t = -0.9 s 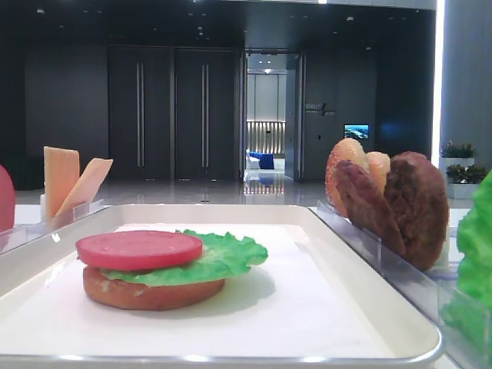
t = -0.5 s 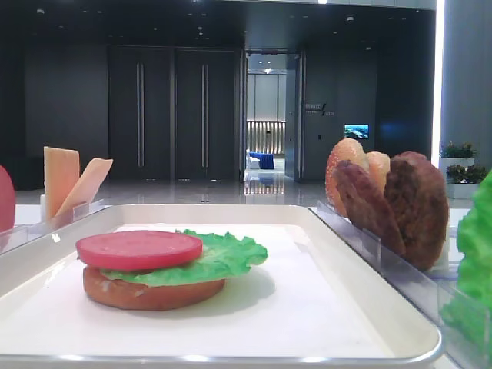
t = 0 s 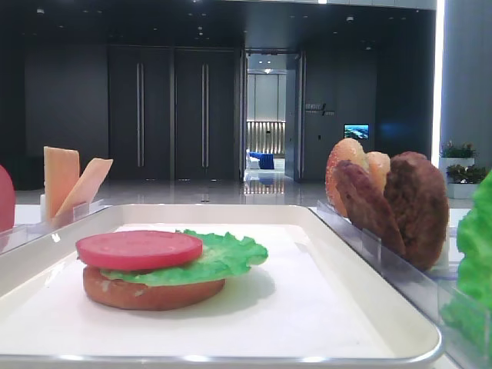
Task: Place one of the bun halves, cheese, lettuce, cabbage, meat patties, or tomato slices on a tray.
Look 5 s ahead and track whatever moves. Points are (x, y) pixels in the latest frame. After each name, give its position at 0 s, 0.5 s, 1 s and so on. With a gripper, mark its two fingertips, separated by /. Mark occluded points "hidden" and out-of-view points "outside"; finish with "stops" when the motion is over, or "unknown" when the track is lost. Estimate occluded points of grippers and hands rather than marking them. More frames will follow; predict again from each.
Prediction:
brown meat patty: (370, 211) (370, 211) (370, 211) (370, 211) (370, 211) (370, 211) (373, 210) (347, 168) (236, 104) (144, 114) (125, 170)
robot's right gripper: outside outside outside outside (358, 81)/(410, 87) (315, 146)/(367, 149) (314, 194)/(366, 194) (362, 180)/(373, 179) (230, 94)/(242, 97) (115, 74)/(127, 82) (109, 142)/(122, 149)

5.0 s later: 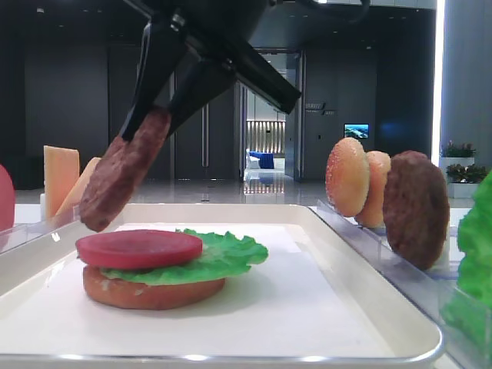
brown meat patty: (125, 170) (134, 171) (141, 174) (141, 191) (153, 196) (164, 199) (180, 230) (185, 231) stops
robot's right gripper: (109, 140)/(123, 148) (119, 144)/(132, 151) (127, 148)/(139, 155) (129, 168)/(141, 174) (124, 168)/(154, 182) (116, 168)/(183, 196) (140, 184)/(217, 208) (163, 184)/(240, 205) (246, 44)/(312, 64) outside outside

